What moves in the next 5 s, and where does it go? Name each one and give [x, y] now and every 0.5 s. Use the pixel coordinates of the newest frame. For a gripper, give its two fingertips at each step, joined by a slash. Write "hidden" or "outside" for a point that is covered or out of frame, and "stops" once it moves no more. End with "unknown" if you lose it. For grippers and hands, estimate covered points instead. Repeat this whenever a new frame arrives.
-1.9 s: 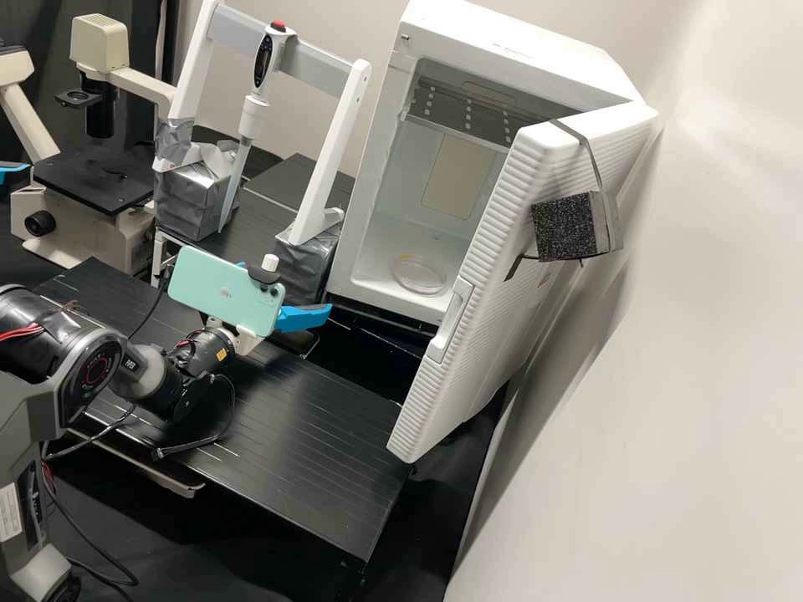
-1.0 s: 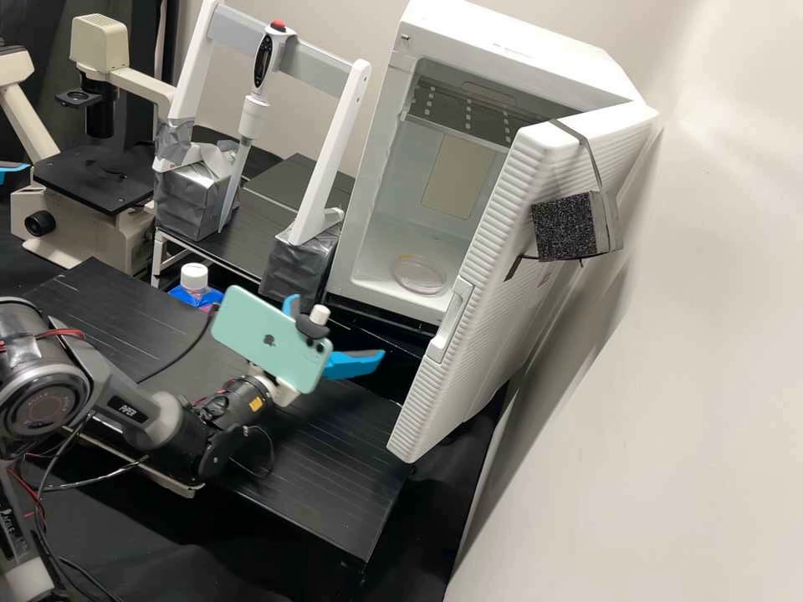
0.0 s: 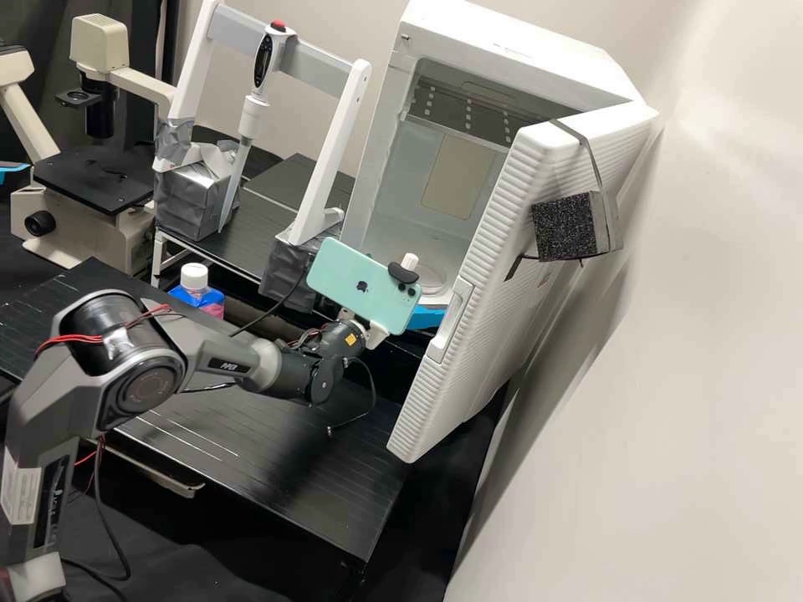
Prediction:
clear petri dish: [419, 273] [419, 273] [419, 273] [419, 273] [419, 273] [419, 273] [419, 273] [419, 273] hidden hidden [404, 300]
robot's right gripper: [456, 312]/[375, 259] [477, 316]/[397, 267] [467, 302]/[388, 253] [468, 295]/[390, 249] [457, 292]/[399, 259] [457, 289]/[399, 257] [457, 284]/[398, 253] [456, 284]/[398, 253] [456, 287]/[398, 255] [468, 292]/[409, 257] [452, 318]/[389, 277]

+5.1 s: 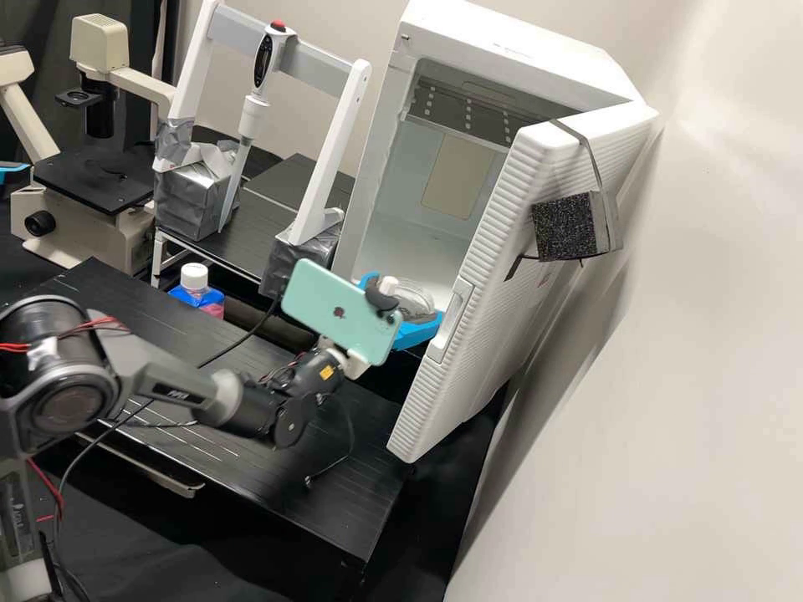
clear petri dish: [404, 300] [285, 282] [142, 224] hidden hidden hidden hidden hidden hidden hidden hidden
robot's right gripper: [442, 322]/[378, 280] [327, 293]/[248, 262] [200, 227]/[110, 218] [159, 165]/[71, 168] [139, 156]/[56, 168] [122, 144]/[37, 154] [127, 149]/[46, 152] [136, 157]/[59, 152] [140, 156]/[67, 151] [140, 159]/[68, 152] [149, 164]/[58, 155]

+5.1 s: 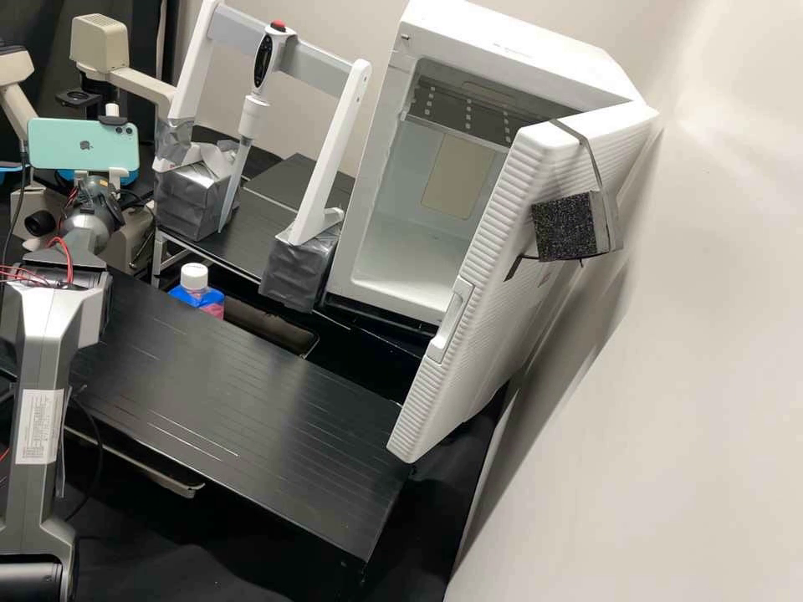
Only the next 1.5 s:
robot's right gripper: [152, 165]/[55, 155] [151, 168]/[55, 158] [150, 167]/[47, 163] [144, 160]/[28, 154]

